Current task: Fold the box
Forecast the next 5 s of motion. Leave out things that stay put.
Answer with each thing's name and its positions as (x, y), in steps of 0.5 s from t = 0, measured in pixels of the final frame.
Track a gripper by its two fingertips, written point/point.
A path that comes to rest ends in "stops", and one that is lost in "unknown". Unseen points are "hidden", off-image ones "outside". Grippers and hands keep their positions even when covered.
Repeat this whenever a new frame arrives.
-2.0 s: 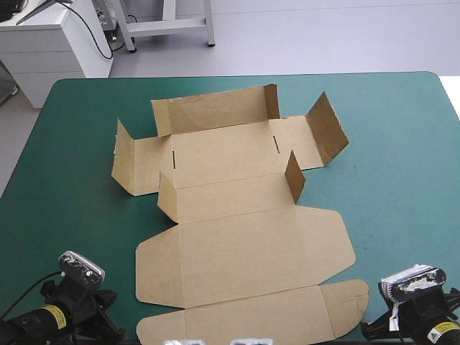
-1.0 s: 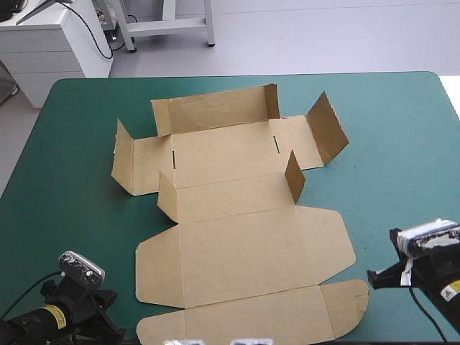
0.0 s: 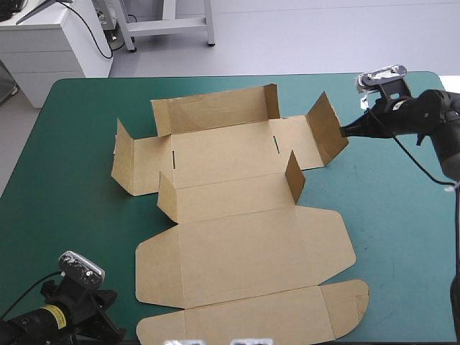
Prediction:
brown cardboard box: (239, 212) (239, 212) (239, 212) (239, 212) (239, 212) (243, 213) (249, 214) (254, 216) (255, 221) (253, 223) (241, 219)
right gripper: (362, 119)/(364, 115) (347, 122)/(350, 112) (336, 130)/(346, 130) (333, 134)/(340, 133) (330, 137)/(335, 137) (315, 131)/(319, 131) (294, 122)/(297, 120) (273, 112)/(276, 110) (252, 118)/(254, 115) (228, 124)/(230, 121) (202, 132)/(203, 129)

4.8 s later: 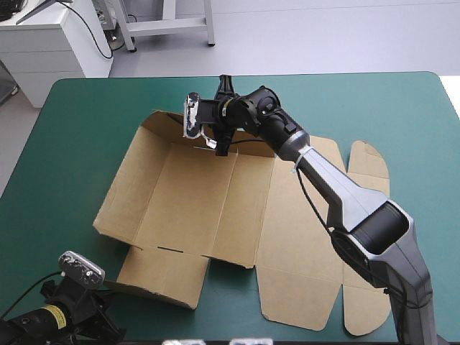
brown cardboard box: (244, 218) (235, 221) (233, 221) (232, 219) stops
right gripper: (206, 130)/(206, 127) (194, 137)/(195, 134) (191, 142)/(192, 134) (191, 146)/(193, 132) (208, 140)/(212, 120) (274, 109)/(280, 94) (324, 106)/(333, 95) (341, 149)/(352, 137) (363, 198)/(378, 188) (381, 243)/(398, 235) (390, 263)/(407, 256)

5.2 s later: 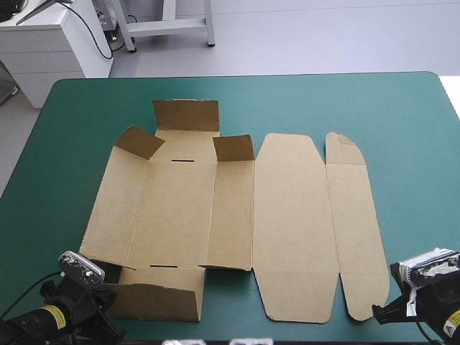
brown cardboard box: (231, 216) (231, 216) (231, 216) (231, 216) (231, 216) (231, 216) (231, 216) (231, 216) (235, 214) (242, 208) (262, 206)
left gripper: (111, 292)/(116, 295) (111, 247)/(115, 250) (111, 201)/(115, 205) (99, 184)/(102, 188) (66, 197)/(67, 203) (86, 199)/(86, 207) (114, 231)/(105, 237) (121, 232)/(117, 237) (128, 224)/(126, 228) (134, 205)/(132, 209) (155, 170)/(155, 174)

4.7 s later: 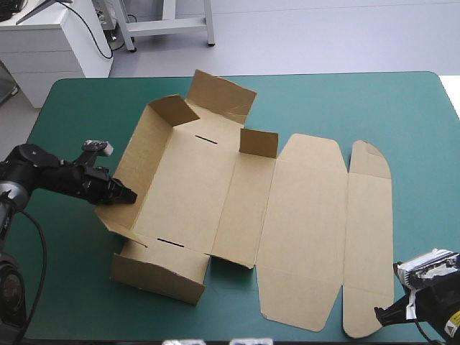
brown cardboard box: (246, 205) (278, 206) (272, 217) (261, 228) (254, 231) (248, 233) (247, 234) stops
left gripper: (137, 196)/(134, 201) (172, 146)/(173, 150) (194, 133)/(195, 137) (209, 129)/(211, 132) (207, 134)/(210, 137) (201, 140)/(205, 142) (198, 143)/(202, 145) stops
right gripper: (395, 265)/(413, 258) (395, 265)/(413, 258) (395, 265)/(413, 258) (396, 262)/(411, 255) (394, 238)/(400, 236) (378, 201)/(383, 198) (359, 152)/(362, 149) (348, 142)/(352, 139) (338, 132)/(342, 130) (331, 136)/(335, 134) (325, 155)/(329, 153)

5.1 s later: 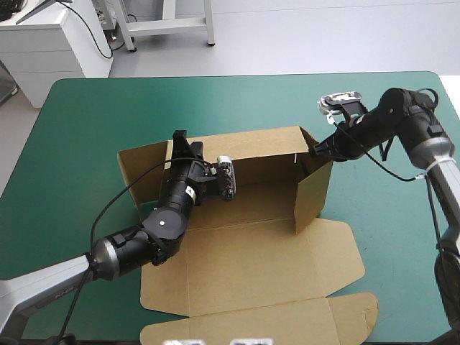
brown cardboard box: (244, 234) (243, 236) (237, 238) (232, 239) (231, 238) (232, 235) (234, 236) (246, 240) (257, 239) (262, 238) (262, 239)
left gripper: (197, 142)/(201, 144) (201, 143)/(204, 145) (200, 144)/(203, 146) (194, 143)/(198, 145) (191, 141)/(195, 144) (193, 138)/(197, 141) (198, 142)/(201, 147) (225, 147)/(228, 171) (250, 159)/(253, 193) (231, 150)/(241, 182) (127, 102)/(141, 118)
right gripper: (324, 158)/(328, 156) (317, 169)/(320, 166) (309, 184)/(312, 180) (305, 198)/(308, 194) (298, 201)/(308, 189) (286, 191)/(305, 179) (291, 182)/(303, 175) (298, 175)/(303, 171) (304, 169)/(308, 167) (307, 167)/(310, 165) (307, 169)/(311, 166)

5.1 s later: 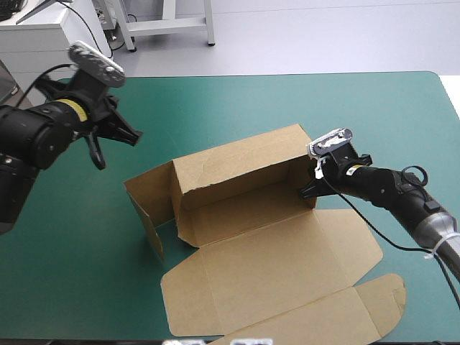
brown cardboard box: (262, 239) (269, 241) (270, 229) (271, 217) (264, 220) (269, 222) (276, 224) (295, 201) (304, 184) stops
left gripper: (103, 91)/(117, 103) (70, 120)/(76, 126) (72, 122)/(75, 127) (73, 123)/(76, 128) (75, 128)/(77, 132) (75, 130)/(77, 134) (75, 131)/(77, 136) (73, 144)/(75, 148) (114, 161)/(116, 165) (158, 158)/(158, 163) (175, 149)/(175, 154)
right gripper: (308, 170)/(311, 167) (315, 171)/(319, 168) (311, 153)/(315, 151) (307, 136)/(312, 134) (304, 149)/(315, 146) (308, 152)/(317, 149) (312, 154)/(318, 151) (342, 131)/(348, 129) (363, 111)/(368, 109) stops

